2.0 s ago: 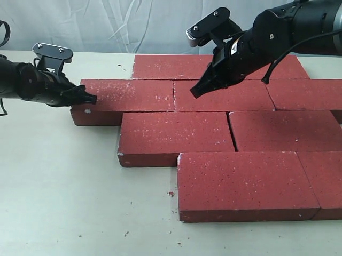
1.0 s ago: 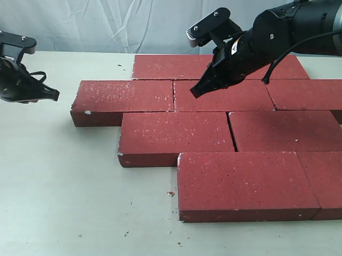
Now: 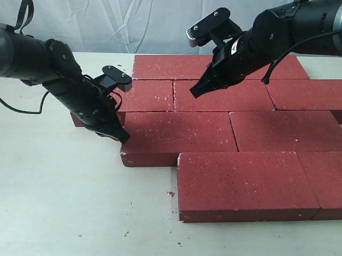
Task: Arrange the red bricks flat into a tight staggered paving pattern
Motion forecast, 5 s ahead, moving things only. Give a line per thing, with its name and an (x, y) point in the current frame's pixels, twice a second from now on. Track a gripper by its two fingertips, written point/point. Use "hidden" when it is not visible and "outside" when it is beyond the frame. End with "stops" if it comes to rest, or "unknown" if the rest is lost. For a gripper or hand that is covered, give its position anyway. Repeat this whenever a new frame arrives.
robot's left gripper: (123, 138)/(123, 138) (102, 125)/(102, 125) (111, 66)/(111, 66) (41, 71)/(41, 71) outside outside outside outside outside outside outside
robot's right gripper: (210, 81)/(210, 81) (210, 81)/(210, 81) (199, 71)/(199, 71) (274, 68)/(274, 68) outside outside outside stops

